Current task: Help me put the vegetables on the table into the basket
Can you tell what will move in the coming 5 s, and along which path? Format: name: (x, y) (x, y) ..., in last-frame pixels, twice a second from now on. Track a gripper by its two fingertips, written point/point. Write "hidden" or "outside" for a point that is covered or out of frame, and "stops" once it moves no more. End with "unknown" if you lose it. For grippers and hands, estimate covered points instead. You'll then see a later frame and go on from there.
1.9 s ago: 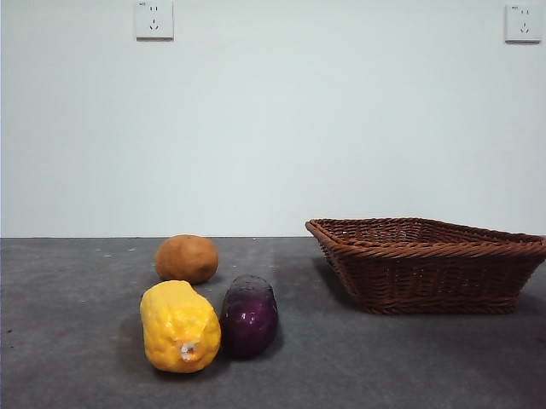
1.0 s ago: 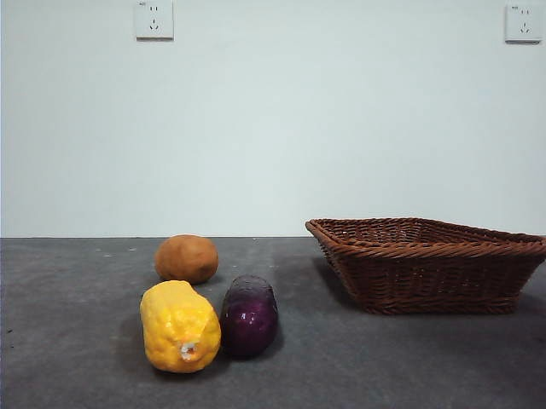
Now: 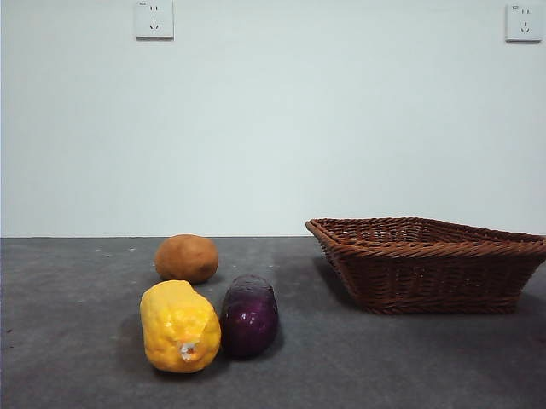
brown wicker basket: (428, 265) (428, 265) (428, 265) (428, 265) (428, 265) (428, 265) (428, 265) (429, 260) (432, 238) (440, 210) (442, 194)
left gripper: outside outside outside (22, 133)/(24, 130) (54, 117)/(56, 114) (106, 134)/(110, 131) (145, 165)/(149, 161) (143, 178)/(149, 173) (113, 177)/(128, 170) (101, 200)/(127, 190) (94, 258)/(187, 232)
right gripper: outside outside outside outside (509, 145)/(514, 147) (472, 159)/(518, 182) (439, 196)/(515, 224) (435, 225)/(505, 234) (456, 216)/(487, 215) (476, 190)/(485, 184) (479, 170)/(488, 166)

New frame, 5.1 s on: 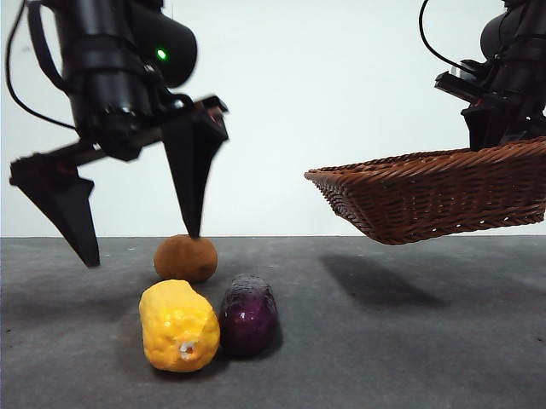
brown wicker basket: (442, 193) (438, 181) (436, 188) (403, 202) (375, 78) (406, 92) (463, 108) (471, 112) stops
yellow corn cob: (179, 326) (180, 323) (199, 179) (240, 42) (245, 51) (309, 107) (388, 125) (397, 127) stops
brown potato: (186, 259) (186, 259) (186, 259) (186, 259) (186, 259) (186, 259) (186, 259) (186, 259) (189, 260) (192, 261) (189, 228)
left gripper: (93, 265)/(195, 237) (110, 320)/(216, 308) (159, 172)/(231, 167) (215, 35)/(269, 23) (221, 58)/(265, 38) (237, 92)/(311, 48) (171, 125)/(239, 99) (132, 246)/(202, 230) (155, 254)/(220, 233) (164, 265)/(218, 247) (166, 233)/(214, 221)
right gripper: (479, 169)/(488, 164) (474, 165)/(483, 162) (468, 172)/(477, 168) (433, 185)/(443, 179) (414, 53)/(425, 48) (438, 72)/(450, 63) (507, 88)/(518, 81) (517, 95)/(527, 88) (515, 97)/(526, 89) stops

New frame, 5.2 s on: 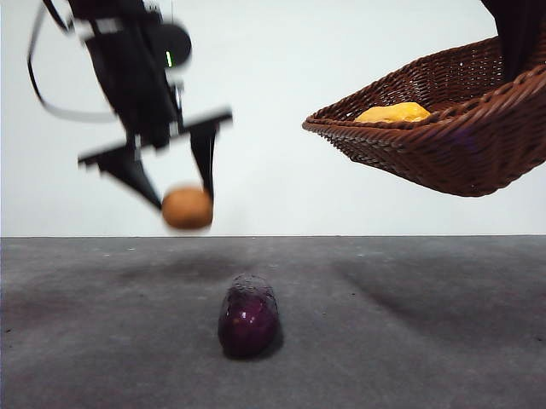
brown wicker basket: (466, 111) (461, 104) (444, 82) (427, 73) (460, 96) (485, 109) (502, 112) (495, 109) (437, 85) (365, 59) (349, 58)
yellow corn cob: (394, 123) (389, 118) hidden hidden hidden (428, 115) (445, 118) (445, 118) hidden hidden hidden
brown potato: (187, 208) (320, 23) (433, 29) (423, 59) (457, 82) (489, 93) (507, 98) (500, 94) (434, 65) (363, 49) (341, 47)
purple eggplant: (248, 316) (248, 316) (248, 316) (248, 316) (248, 316) (248, 316) (246, 309) (235, 213) (276, 7) hidden hidden
left gripper: (165, 211)/(212, 203) (291, 41)/(354, 20) (395, 42)/(488, 25) (373, 54)/(486, 41) outside (181, 202)/(270, 193) (202, 299)/(287, 300) (217, 212)/(264, 217) (253, 19)/(297, 7) outside outside
right gripper: (510, 97)/(520, 89) (508, 84)/(518, 77) (502, 62)/(512, 56) (480, 56)/(491, 50) (514, 73)/(524, 67) (541, 82)/(544, 77) (544, 85)/(544, 80) (543, 83)/(544, 77) (495, 63)/(505, 58) (431, 49)/(442, 44) (401, 51)/(412, 46)

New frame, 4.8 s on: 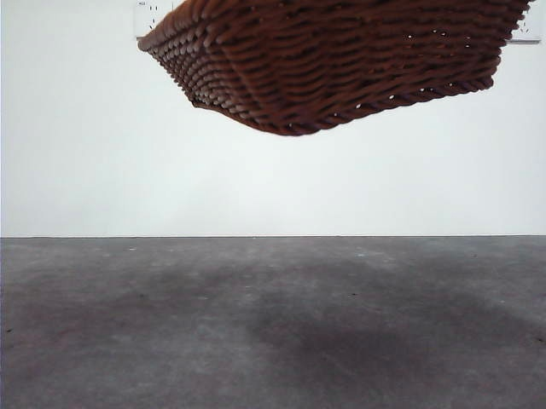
brown wicker basket: (337, 41) (370, 106) (404, 203) (427, 256) (433, 263) stops
yellow corn cob: hidden hidden (352, 240) (359, 247) (365, 251) stops
brown potato: hidden (349, 85) (371, 194) (389, 247) (396, 251) stops
right gripper: outside (410, 85)/(421, 79) (437, 182)/(449, 173) (457, 239)/(471, 231) (455, 141)/(512, 155) outside outside outside (524, 41)/(528, 43) (505, 30)/(509, 32) (502, 27)/(506, 29)

